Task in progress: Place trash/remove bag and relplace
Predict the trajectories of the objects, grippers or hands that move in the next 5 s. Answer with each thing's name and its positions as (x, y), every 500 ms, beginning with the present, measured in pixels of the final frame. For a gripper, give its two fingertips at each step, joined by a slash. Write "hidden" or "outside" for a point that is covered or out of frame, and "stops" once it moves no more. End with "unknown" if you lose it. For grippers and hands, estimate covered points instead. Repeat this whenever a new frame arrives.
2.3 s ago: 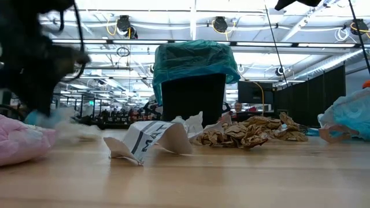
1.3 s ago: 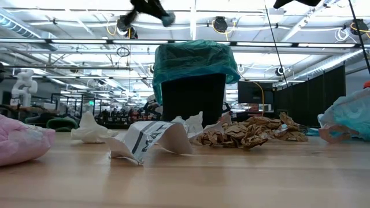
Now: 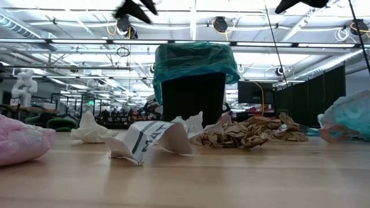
crumpled brown paper: hidden hidden hidden hidden hidden hidden hidden (37, 5) (141, 4) hidden hidden
robot's left gripper: (150, 23)/(156, 16) (86, 10)/(98, 1) outside outside outside outside outside outside outside (190, 30)/(190, 29) (202, 37)/(208, 28)
robot's right gripper: outside/(277, 12) outside/(277, 13) outside/(279, 12) outside/(279, 11) outside/(269, 0) outside outside outside/(273, 5) outside/(270, 2) stops

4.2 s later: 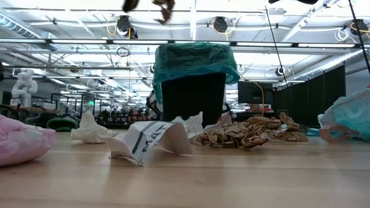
white paper scrap: hidden hidden hidden hidden hidden hidden hidden hidden (16, 73) (84, 41) (152, 10)
robot's left gripper: (170, 3)/(170, 3) (197, 32)/(200, 29) (201, 37)/(208, 28) (174, 12)/outside outside (6, 51)/(10, 42) outside outside outside outside outside

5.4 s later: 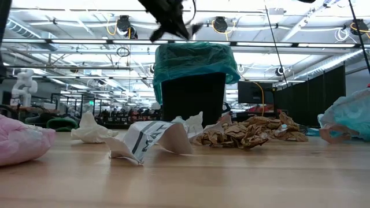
crumpled brown paper: (290, 129) (290, 129) (290, 130) (290, 130) (290, 130) (297, 126) (284, 58) (235, 9) (200, 26) hidden hidden
robot's left gripper: (188, 39)/(188, 39) (197, 47)/(201, 41) (182, 24)/(186, 14) outside outside outside outside outside (75, 3)/outside (70, 4)/outside (70, 4)/outside
robot's right gripper: outside outside (276, 4)/(281, 21) (294, 78)/(306, 86) (285, 117)/(296, 120) (297, 133)/(297, 133) (275, 62)/(275, 62) outside (196, 26)/(196, 26) (195, 32)/(201, 37) (220, 4)/(226, 13)

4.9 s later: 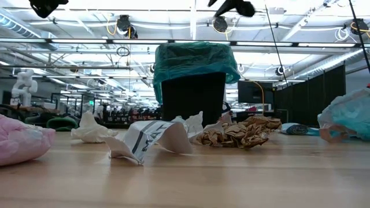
crumpled brown paper: (258, 125) (258, 125) (258, 125) (261, 114) (263, 103) hidden hidden hidden hidden hidden hidden
robot's left gripper: (70, 4)/outside (71, 2)/outside outside outside stops
robot's right gripper: (209, 7)/(215, 16) (260, 25)/(263, 31) (254, 99)/(257, 103) (257, 132)/(259, 134) (267, 133)/(267, 133) (264, 25)/(264, 25) outside (192, 29)/(195, 31) (206, 15)/(211, 20) (268, 16)/(270, 23) (258, 72)/(256, 77)

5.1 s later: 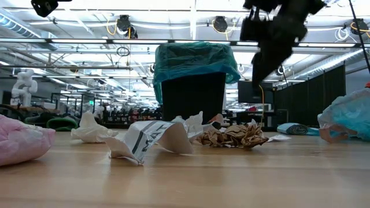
white paper scrap: (265, 133) (265, 133) (264, 117) (251, 70) (216, 8) (188, 17) (182, 34) hidden hidden hidden hidden
robot's right gripper: (256, 83)/(254, 87) (259, 122)/(253, 122) (261, 137)/(259, 138) (260, 71)/(260, 71) outside (191, 26)/(191, 26) (183, 29)/(187, 32) (183, 29)/(189, 34) (183, 29)/(189, 34) (210, 16)/(215, 24) (251, 26)/(255, 36)

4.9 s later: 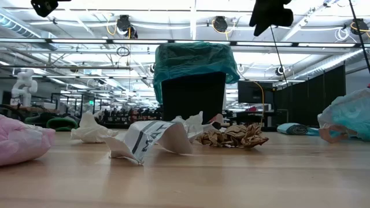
crumpled brown paper: (234, 136) (235, 134) (236, 132) (233, 93) (210, 30) (201, 16) hidden hidden hidden hidden hidden
robot's right gripper: (251, 27)/(255, 35) (241, 60)/(246, 69) (231, 141)/(240, 142) (230, 110)/(230, 110) (206, 43)/(206, 43) (191, 3)/(191, 3) (186, 40)/(189, 42) (181, 41)/(191, 49) outside/(212, 10) outside/(242, 6) outside/(246, 6)

